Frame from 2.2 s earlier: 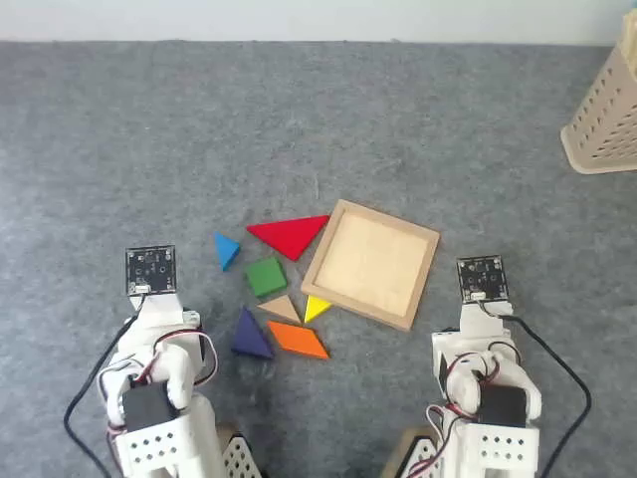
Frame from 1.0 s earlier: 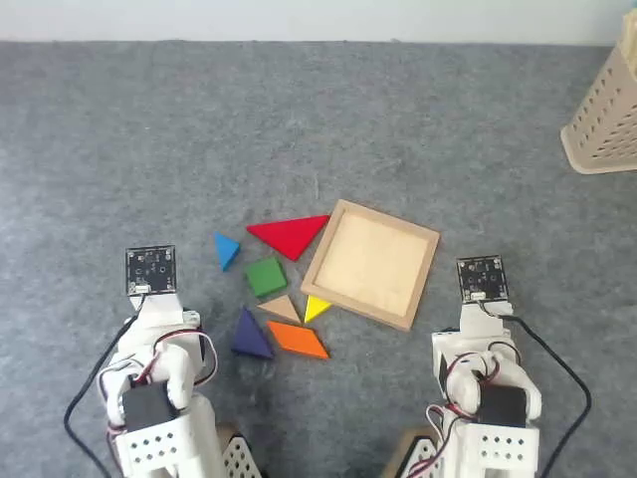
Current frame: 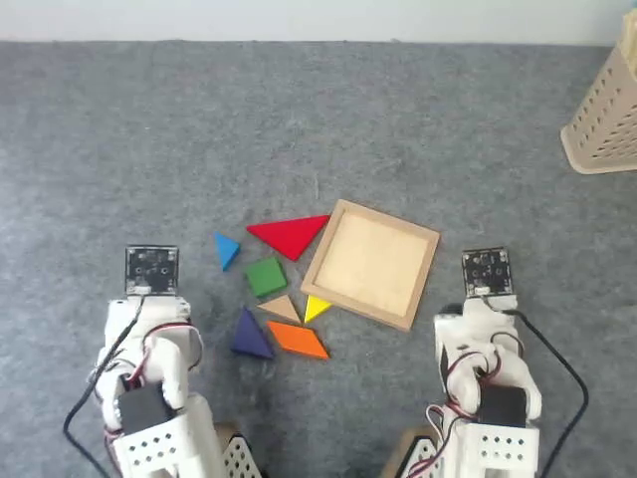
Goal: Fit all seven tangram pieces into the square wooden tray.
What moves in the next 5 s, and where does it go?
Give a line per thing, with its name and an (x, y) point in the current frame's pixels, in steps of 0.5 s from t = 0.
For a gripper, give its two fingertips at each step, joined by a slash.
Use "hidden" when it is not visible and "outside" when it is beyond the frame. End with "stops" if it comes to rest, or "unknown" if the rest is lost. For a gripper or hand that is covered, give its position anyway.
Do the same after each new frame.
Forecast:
square wooden tray: (371, 264) (371, 264) (371, 264) (371, 264) (389, 255) (394, 259) (399, 263) (407, 268) (419, 274) (420, 271) (416, 268)
left gripper: (181, 325)/(165, 325) (197, 296)/(165, 295) (213, 267)/(165, 265) (202, 265)/(153, 273) (198, 267)/(149, 277) (199, 268)/(150, 278) (200, 270)/(151, 279) (200, 271)/(151, 280) (200, 271)/(151, 280) (200, 271)/(151, 280) (212, 273)/(163, 278)
right gripper: (476, 325)/(446, 313) (471, 306)/(444, 303) (466, 287)/(443, 293) (422, 276)/(403, 279) (438, 267)/(422, 267) (447, 263)/(431, 264) (456, 258)/(439, 261) (467, 255)/(450, 259) (480, 258)/(463, 262) (482, 256)/(465, 260) (485, 261)/(468, 265)

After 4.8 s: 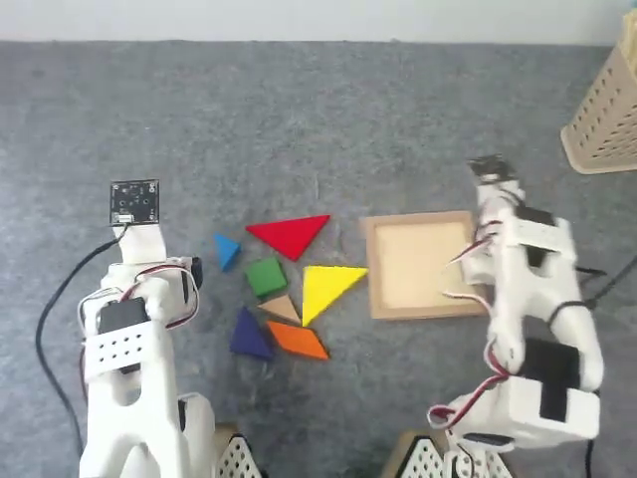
square wooden tray: (424, 265) (405, 273) (386, 280) (367, 288) stops
large yellow triangle: (326, 288) (316, 289) (305, 291) (294, 293) (294, 293) (292, 294) (285, 300) (279, 308) (274, 307) (264, 305) (254, 303)
green square: (266, 277) (263, 278) (260, 279) (257, 280) (257, 280) (256, 279) (254, 275) (251, 270) (248, 263) (247, 255) (246, 246)
small tan triangle: (282, 309) (278, 311) (274, 314) (271, 317) (271, 317) (270, 317) (263, 322) (253, 331) (250, 332) (244, 334) (239, 337)
dark purple triangle: (250, 339) (248, 340) (246, 341) (244, 342) (244, 342) (243, 342) (240, 347) (236, 355) (234, 355) (231, 358) (227, 360)
orange parallelogram: (298, 340) (297, 342) (296, 344) (296, 346) (296, 346) (296, 346) (294, 352) (291, 361) (290, 362) (289, 367) (288, 372)
left gripper: (200, 271)/(151, 280) (230, 277)/(181, 275) (259, 283)/(212, 269) (289, 289)/(242, 264) (297, 297)/(252, 279) (303, 295)/(258, 283) (302, 285)/(261, 276) (298, 297)/(258, 286) (290, 314)/(245, 296) (282, 313)/(236, 294) (274, 311)/(227, 292)
right gripper: (485, 251)/(468, 255) (485, 276)/(468, 280) (485, 300)/(468, 305) (486, 325)/(468, 331) (483, 327)/(465, 332) stops

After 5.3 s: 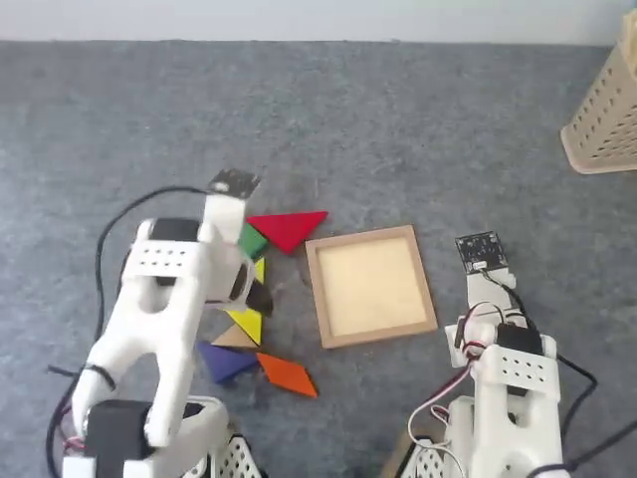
large yellow triangle: (248, 302) (248, 302) (239, 309) (239, 309) (239, 308) (242, 302) (249, 287) (253, 281) (257, 280) (260, 279) (274, 288)
small tan triangle: (235, 339) (235, 339) (223, 344) stops
left gripper: (269, 311)/(221, 291) (260, 293)/(213, 276) (264, 297)/(223, 283) (257, 312)/(214, 292) (254, 320)/(208, 302) (259, 313)/(210, 301) (264, 293)/(218, 276) (267, 276)/(223, 256) (268, 275)/(229, 256) (269, 274)/(235, 257) (282, 283)/(255, 269)

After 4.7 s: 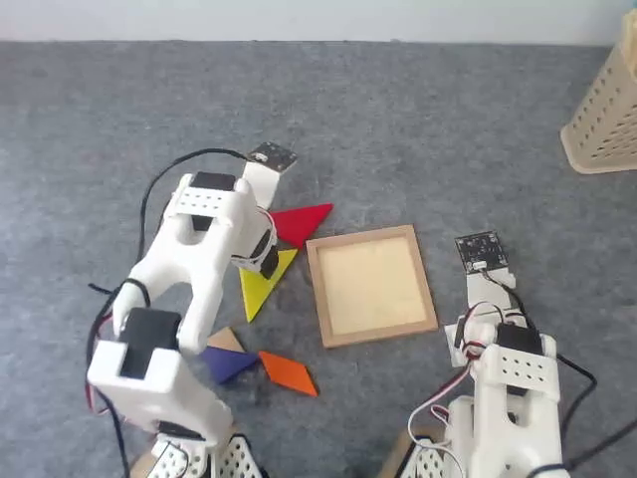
large yellow triangle: (262, 279) (282, 294) (289, 302) (292, 280) (318, 252) (336, 255) (354, 258) (365, 267) (377, 265) stops
left gripper: (270, 274)/(237, 257) (291, 289)/(267, 277) (300, 297)/(283, 287) (306, 275)/(292, 264) (330, 252)/(317, 240) (345, 263)/(336, 246) (360, 273)/(356, 252) (349, 281)/(337, 261) (354, 274)/(340, 257) (349, 281)/(336, 266) (360, 284)/(348, 270)

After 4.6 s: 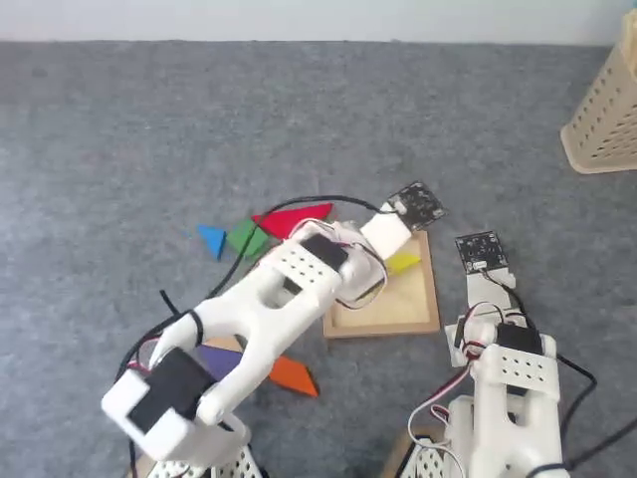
large yellow triangle: (379, 264) (379, 263) (379, 262) (374, 253) (366, 247) stops
green square: (247, 239) (247, 239) (247, 239) (247, 239) (247, 239) (247, 239) (247, 239) (247, 239) (244, 242) (238, 247) (237, 251)
left gripper: (347, 283)/(334, 269) (364, 284)/(352, 270) (380, 286)/(369, 271) (386, 275)/(375, 259) (355, 249)/(342, 235) (270, 202)/(255, 192) (278, 219)/(266, 203) (286, 226)/(278, 208) (284, 236)/(276, 214) (280, 257)/(268, 227) (291, 262)/(270, 229)

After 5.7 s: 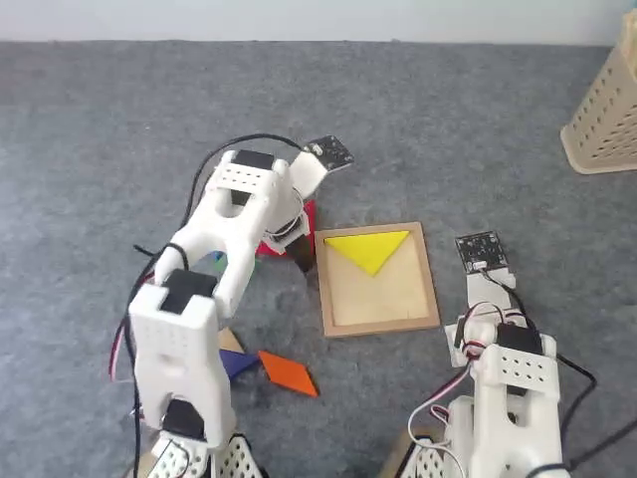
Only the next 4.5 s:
large red triangle: (295, 236) (296, 225) (293, 208) (285, 206) (280, 204) (274, 202) (274, 205) (281, 206) (277, 234) (268, 275)
green square: (235, 256) (235, 256) (235, 256) (235, 256) (235, 256) (235, 256) (235, 256) (235, 256) (234, 257) (228, 267)
left gripper: (307, 270)/(273, 231) (295, 257)/(268, 222) (284, 231)/(262, 203) (303, 218)/(270, 189) (307, 212)/(270, 185) (286, 221)/(257, 196) (275, 233)/(249, 211) (290, 189)/(256, 182) (288, 216)/(258, 207) (271, 248)/(241, 236)

